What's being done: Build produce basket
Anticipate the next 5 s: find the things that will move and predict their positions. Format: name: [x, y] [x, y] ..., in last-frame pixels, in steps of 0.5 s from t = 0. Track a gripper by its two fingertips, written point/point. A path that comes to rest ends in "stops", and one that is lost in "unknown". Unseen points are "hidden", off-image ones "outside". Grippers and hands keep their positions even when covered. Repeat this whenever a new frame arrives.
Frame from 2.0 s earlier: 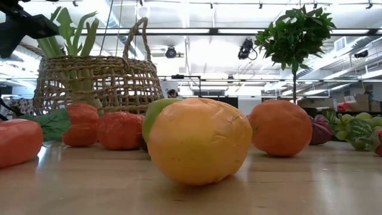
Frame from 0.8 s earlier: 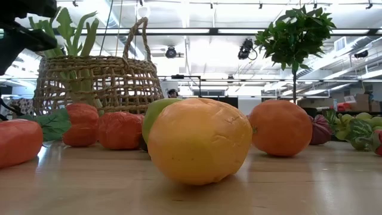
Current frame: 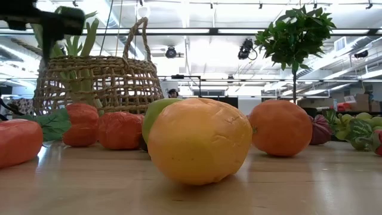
red tomato: [79, 125] [79, 125] [76, 125] [72, 124] [70, 124] [72, 124] [70, 124] [69, 124] [70, 124] [80, 121] [101, 35]
robot's left gripper: [44, 63]/outside [93, 99]/[58, 102] [96, 107]/[63, 109] [87, 98]/[60, 98] [91, 57]/[82, 55] [90, 65]/[56, 57] [94, 81]/[45, 74] [87, 105]/[36, 101] [71, 121]/[24, 120] [78, 118]/[49, 114] [98, 35]/[84, 14]

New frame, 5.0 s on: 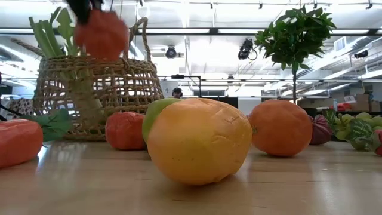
red tomato: [101, 35] [110, 1] [120, 41] [130, 81] [139, 122] stops
robot's left gripper: [98, 35]/[84, 14] outside [108, 14]/[114, 8] [108, 20]/[112, 13] outside outside outside outside outside outside outside
robot's right gripper: outside outside outside outside outside/[226, 1] outside/[212, 8] outside/[225, 8] outside/[204, 20] [188, 2]/[202, 22] [219, 21]/[233, 38] [212, 14]/[224, 33]

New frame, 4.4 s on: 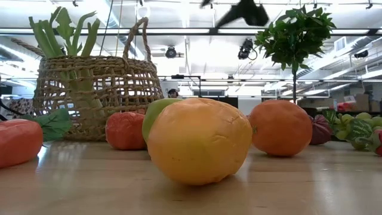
red bell pepper: [127, 130] [127, 130] [127, 130] [127, 128] [128, 125] [117, 126] [102, 129] stops
robot's right gripper: [205, 12]/[219, 31] [218, 18]/[229, 35] [202, 35]/[217, 52] [167, 85]/[192, 104] [158, 124]/[191, 140] [163, 126]/[193, 140] [169, 134]/[200, 147] [176, 137]/[195, 145] [163, 133]/[188, 145] [165, 132]/[189, 145] [174, 129]/[188, 137]

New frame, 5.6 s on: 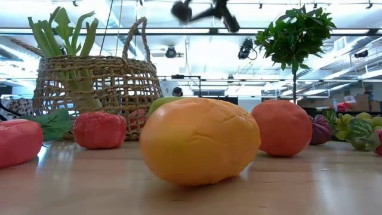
red bell pepper: [100, 130] [100, 130] [100, 130] [100, 130] [100, 130] [100, 130] [100, 130] [100, 130] [99, 130] [99, 130] [88, 82]
dark purple fruit: [181, 11] hidden hidden hidden [124, 121] [124, 121] [124, 121] [124, 121] [124, 121] hidden hidden
robot's right gripper: [179, 10]/[186, 21] outside outside [123, 0]/[131, 12] outside/[141, 4] outside/[151, 6] [79, 29]/[114, 55] [80, 79]/[121, 100] [86, 99]/[129, 117] [76, 109]/[121, 128] [77, 113]/[116, 131]

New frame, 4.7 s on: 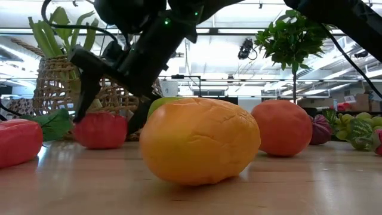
red bell pepper: [100, 130] [81, 51] [82, 2] [104, 7] [115, 96] [122, 111] stops
robot's right gripper: [78, 119]/[122, 135] [53, 61]/[91, 90] outside/[97, 5] outside/[117, 15] outside/[125, 16] outside [162, 26]/[183, 41] [218, 72]/[244, 73] [248, 104]/[276, 96] [252, 129]/[280, 120] [258, 140]/[280, 133]

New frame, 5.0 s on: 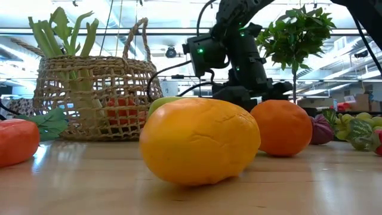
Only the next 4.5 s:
red bell pepper: [122, 111] [122, 111] [122, 111] [122, 111] [122, 111] [122, 111] [122, 111] [122, 111] [118, 114] [112, 118]
dark green avocado: hidden hidden [175, 16] hidden hidden hidden [134, 1] [133, 6] [129, 51] [126, 104]
robot's right gripper: [258, 140]/[280, 133] [231, 108]/[250, 108] [184, 35]/[199, 46] [157, 1]/[169, 15] outside outside outside outside/[129, 17] [120, 1]/[135, 24] outside/[144, 10]

